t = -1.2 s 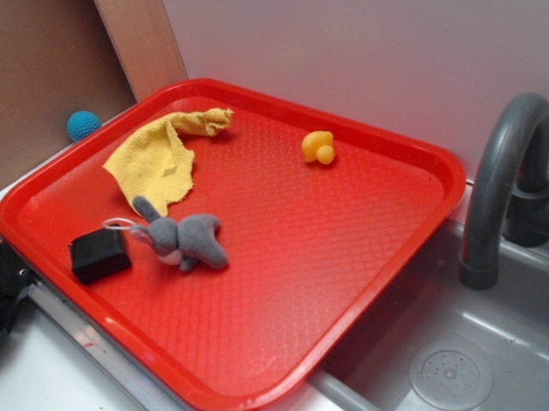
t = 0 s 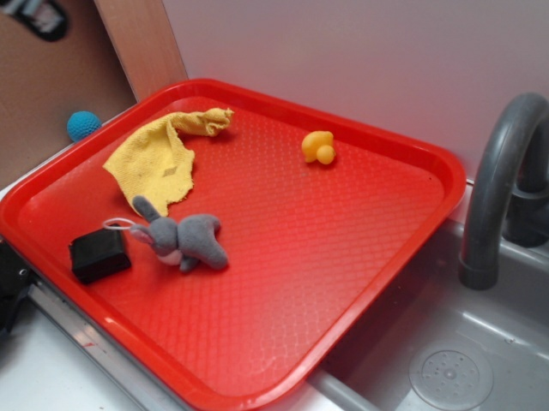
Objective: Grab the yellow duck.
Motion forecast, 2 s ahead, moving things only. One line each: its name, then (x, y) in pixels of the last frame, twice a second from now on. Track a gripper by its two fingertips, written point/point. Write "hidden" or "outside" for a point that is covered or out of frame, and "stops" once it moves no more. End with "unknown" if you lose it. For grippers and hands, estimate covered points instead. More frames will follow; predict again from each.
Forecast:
yellow rubber duck: (318, 147) (318, 147) (318, 147) (304, 150) (296, 152)
robot's right gripper: (48, 24)/(74, 32) (195, 80)/(229, 90) (286, 125)/(323, 140) (316, 144)/(342, 159) (288, 132)/(311, 147)

